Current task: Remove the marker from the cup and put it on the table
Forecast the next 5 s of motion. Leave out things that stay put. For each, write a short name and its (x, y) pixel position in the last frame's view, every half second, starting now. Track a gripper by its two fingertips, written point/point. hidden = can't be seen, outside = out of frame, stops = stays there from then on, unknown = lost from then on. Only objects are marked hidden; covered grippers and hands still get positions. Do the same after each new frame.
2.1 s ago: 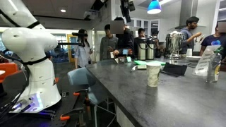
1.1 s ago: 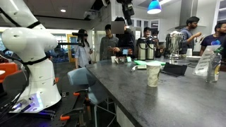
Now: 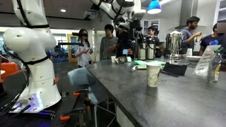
gripper: (136, 47)/(142, 49) (140, 50)/(146, 50) (143, 50)/(148, 48) (144, 51)/(148, 50) (144, 57)/(148, 56) (151, 60)/(154, 59) (153, 65)/(156, 64) (154, 67)/(156, 65) (152, 70)/(155, 69) (153, 70)/(155, 69) (154, 70)/(155, 70)

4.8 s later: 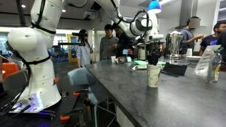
gripper: (153, 70)/(155, 69) (155, 70)/(155, 70) (155, 70)/(155, 70) (156, 68)/(159, 67) (157, 68)/(159, 67) (158, 68)/(159, 68) (159, 70)/(161, 69) (159, 72)/(160, 71) (159, 71)/(160, 71) (159, 67)/(160, 66) (161, 58)/(161, 58)

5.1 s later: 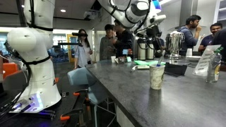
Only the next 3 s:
white marker with blue cap: (160, 60) (154, 54) (141, 61) (134, 74) (134, 80) (133, 87) (132, 91)
gripper: (161, 56)/(162, 56) (156, 48)/(157, 48) (141, 56)/(144, 56) (133, 76)/(136, 75) (130, 92)/(133, 91) (137, 92)/(145, 89) (137, 70)/(148, 69)

